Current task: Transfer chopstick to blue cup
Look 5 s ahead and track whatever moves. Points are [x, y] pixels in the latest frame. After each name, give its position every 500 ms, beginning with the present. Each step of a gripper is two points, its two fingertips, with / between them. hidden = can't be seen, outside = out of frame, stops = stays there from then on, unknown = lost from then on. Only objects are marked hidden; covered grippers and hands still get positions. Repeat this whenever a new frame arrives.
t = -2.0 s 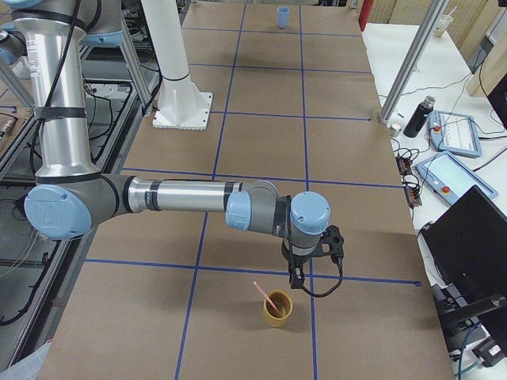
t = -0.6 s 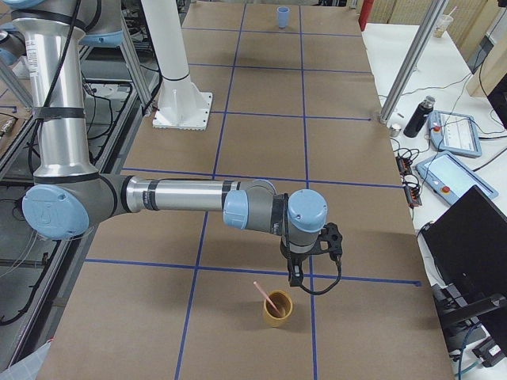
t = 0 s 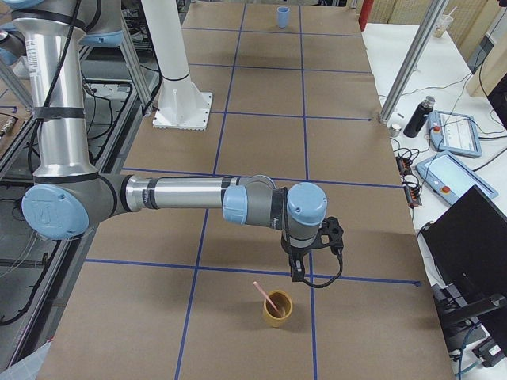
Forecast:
blue cup: [283, 17] [283, 17] [283, 17] [283, 17] [283, 17] [283, 17] [283, 17] [284, 17] [305, 10] [312, 24] [310, 52]
robot's left gripper: outside/[283, 2] outside/[283, 0] outside/[284, 2] outside/[285, 4] [283, 2]/[284, 9] [281, 5]/[281, 12] [280, 9]/[280, 14] [282, 13]/[282, 13] [301, 5]/[301, 5] [321, 10]/[321, 10] [318, 36]/[319, 36]

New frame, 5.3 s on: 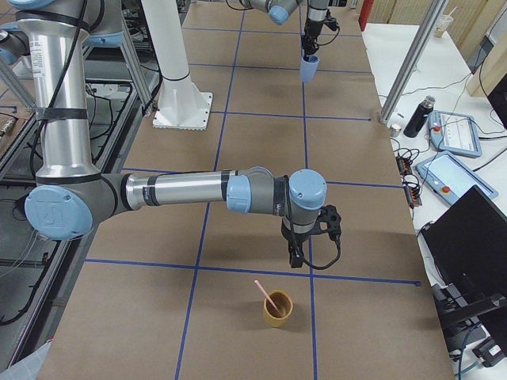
blue cup: [308, 69] [300, 84] [293, 99] [289, 105] stops
robot's left gripper: [304, 62]/[304, 62] [287, 88]/[288, 89] [286, 95]/[287, 96] [284, 97]/[284, 98] [283, 98]/[284, 100] [291, 79]/[298, 88] [301, 52]/[309, 59] [304, 40]/[311, 48] [307, 35]/[314, 42] [307, 33]/[314, 40] [304, 30]/[311, 36]
robot's right gripper: [289, 234]/[293, 262] [286, 232]/[290, 260] [287, 231]/[291, 259] [288, 230]/[291, 258] [289, 229]/[292, 257] [291, 226]/[293, 254] [289, 233]/[290, 261] [284, 246]/[278, 275] [284, 258]/[276, 288] [276, 268]/[269, 298] [263, 278]/[257, 300]

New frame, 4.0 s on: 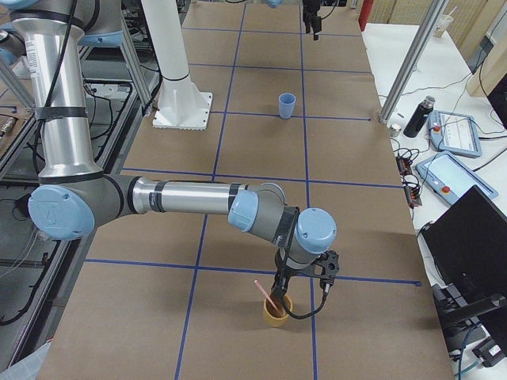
pink chopstick: [269, 298] [269, 298] [269, 298] [269, 298] [269, 298] [270, 299] [270, 300] [273, 299] [277, 293] [287, 262] [297, 232]
robot's left gripper: [307, 35]/[314, 42] [307, 33]/[314, 39] [304, 29]/[311, 35] [302, 27]/[309, 33] [301, 25]/[307, 30] [301, 22]/[308, 27] stops
robot's right gripper: [284, 259]/[275, 289] [275, 269]/[268, 299] [262, 278]/[256, 300] [260, 272]/[255, 290] [260, 271]/[257, 286] [259, 273]/[255, 288] [257, 279]/[255, 287] [259, 282]/[258, 285] [258, 280]/[257, 283] [246, 257]/[245, 260] [275, 214]/[275, 217]

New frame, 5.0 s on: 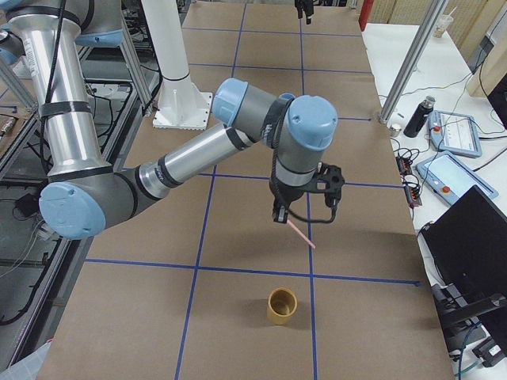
pink chopstick: [297, 230] [298, 179] [299, 127] [297, 84] [282, 76] [281, 79] [280, 82] [280, 88] [280, 93] stops
robot's left gripper: [300, 20]/[307, 25] [303, 10]/[309, 16] [307, 5]/[313, 11] [308, 4]/[313, 9] [308, 4]/[314, 9] [308, 5]/[314, 11] [307, 6]/[313, 11] [307, 6]/[313, 11] [307, 5]/[313, 11] [306, 6]/[311, 12] [304, 2]/[307, 8]
robot's right gripper: [278, 211]/[278, 214] [312, 144]/[312, 146] [302, 94]/[302, 96] [283, 68]/[282, 70] [270, 59]/[269, 61] [269, 61]/[268, 63] [270, 65]/[269, 67] [271, 72]/[270, 73] [271, 76]/[270, 78] [281, 74]/[275, 86] [301, 104]/[298, 120]

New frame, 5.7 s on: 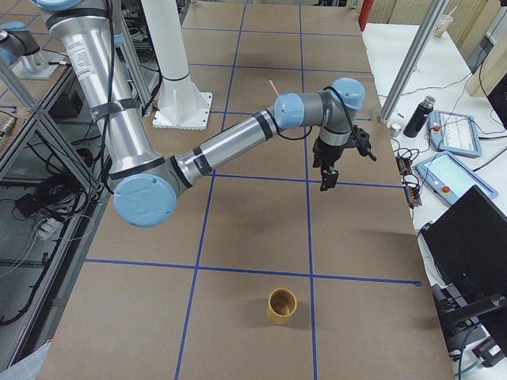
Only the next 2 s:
robot's right gripper: [315, 170]/[323, 192] [302, 210]/[307, 236] [295, 240]/[300, 268] [298, 246]/[303, 275] [299, 246]/[303, 276]

